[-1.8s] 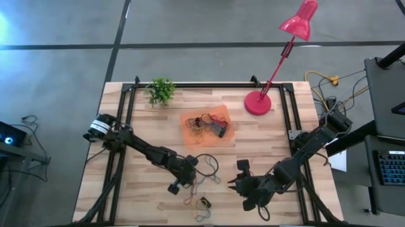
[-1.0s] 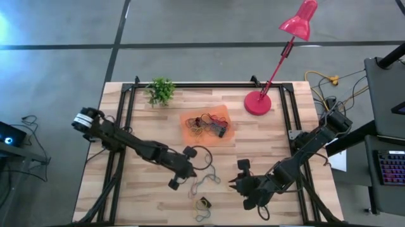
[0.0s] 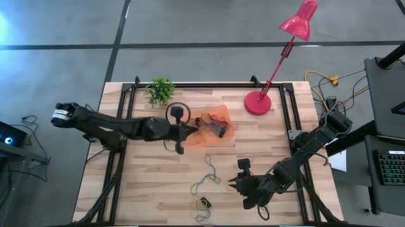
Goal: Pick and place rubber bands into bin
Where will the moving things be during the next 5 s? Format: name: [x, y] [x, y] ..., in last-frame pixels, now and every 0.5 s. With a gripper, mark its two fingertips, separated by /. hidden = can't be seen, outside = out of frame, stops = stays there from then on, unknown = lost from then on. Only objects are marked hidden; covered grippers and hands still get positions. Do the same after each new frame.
red rubber band: [197, 135] [200, 126] stops
robot's left gripper: [198, 128]/[198, 128] [200, 119]/[200, 119] [201, 120]/[201, 124] [199, 147]/[197, 150] [206, 159]/[204, 162] [212, 164]/[210, 167] [214, 168]/[212, 171] [216, 171]/[214, 174] stops

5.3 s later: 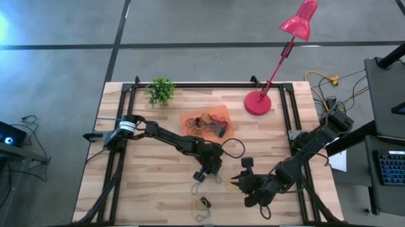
gray rubber band: [214, 170] [216, 169] [217, 168] [220, 163] [220, 154] [215, 142] [211, 129] [210, 126] stops
robot's left gripper: [216, 172]/[215, 173] [217, 170]/[217, 170] [218, 168]/[218, 168] [221, 161]/[221, 161] [221, 150]/[221, 150] [218, 139]/[218, 139] [210, 122]/[210, 122] [204, 114]/[204, 114] [202, 115]/[202, 119] [193, 137]/[193, 143] [190, 149]/[190, 156]
robot's right gripper: [231, 181]/[231, 179] [232, 182]/[232, 179] [232, 182]/[232, 179] [233, 181]/[233, 179] [234, 181]/[234, 179] [234, 181]/[234, 179] [234, 181]/[234, 179] [234, 181]/[234, 179] [234, 181]/[234, 179] [230, 183]/[230, 181] [239, 188]/[239, 184]

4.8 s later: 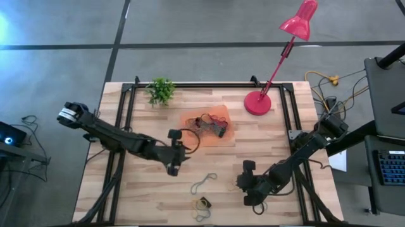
gray rubber band: [261, 198] hidden hidden hidden hidden [242, 183] [236, 163] [221, 135] [213, 124] [212, 127] [212, 127]
robot's right gripper: [236, 184]/[236, 182] [245, 195]/[245, 189] [244, 193]/[245, 187] [245, 188]/[245, 187] [243, 185]/[243, 185] [238, 179]/[238, 179] [234, 157]/[234, 157] [226, 130]/[226, 130] [216, 115]/[216, 115] [214, 124]/[215, 119] [233, 160]/[233, 154]

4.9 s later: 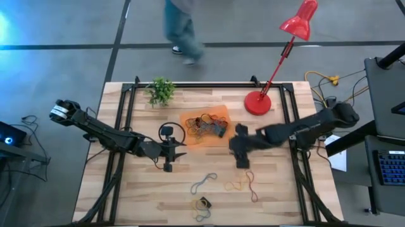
yellow rubber band: [235, 183] [235, 183] [235, 183] [235, 183] [235, 183] [229, 168] [221, 148] [213, 134] [206, 130] stops
robot's right gripper: [230, 152]/[230, 146] [241, 180]/[240, 175] [237, 191]/[236, 186] [238, 191]/[238, 188] [235, 185]/[235, 185] [229, 168]/[229, 168] [219, 146]/[219, 146] [218, 125]/[218, 125] [214, 123]/[214, 123] [215, 124]/[216, 123] [214, 138]/[214, 134]

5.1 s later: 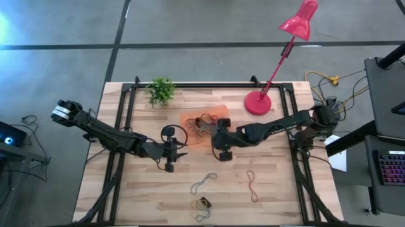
red rubber band: [252, 186] [252, 186] [252, 186] [252, 186] hidden hidden hidden hidden hidden hidden [251, 177]
robot's right gripper: [214, 142]/[214, 137] [230, 167]/[230, 163] [244, 181]/[245, 180] [248, 183]/[249, 183] [250, 188]/[251, 187] [247, 192]/[249, 189] [246, 194]/[252, 188] [249, 193]/[254, 188] [252, 192]/[256, 187] [253, 191]/[254, 189] [250, 183]/[250, 183]

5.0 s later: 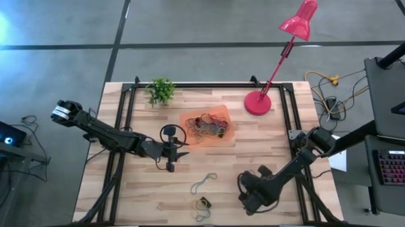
red rubber band: [251, 177] [244, 164] [232, 141] [221, 117] [211, 117] [212, 119] stops
robot's left gripper: [189, 145]/[189, 151] [189, 145]/[189, 151] [189, 145]/[189, 151] [189, 145]/[189, 151] [189, 145]/[189, 151] [189, 145]/[189, 151] [189, 145]/[189, 151] [194, 161]/[191, 167] [201, 180]/[197, 185] [203, 191]/[199, 195] [205, 195]/[200, 199]
robot's right gripper: [250, 183]/[250, 183] [248, 164]/[248, 164] [235, 141]/[235, 141] [225, 118]/[225, 118] [217, 110]/[217, 110] [216, 115]/[216, 113] [213, 120]/[216, 114] [223, 153]/[223, 147] [238, 174]/[238, 168] [241, 177]/[242, 171] [241, 176]/[241, 170]

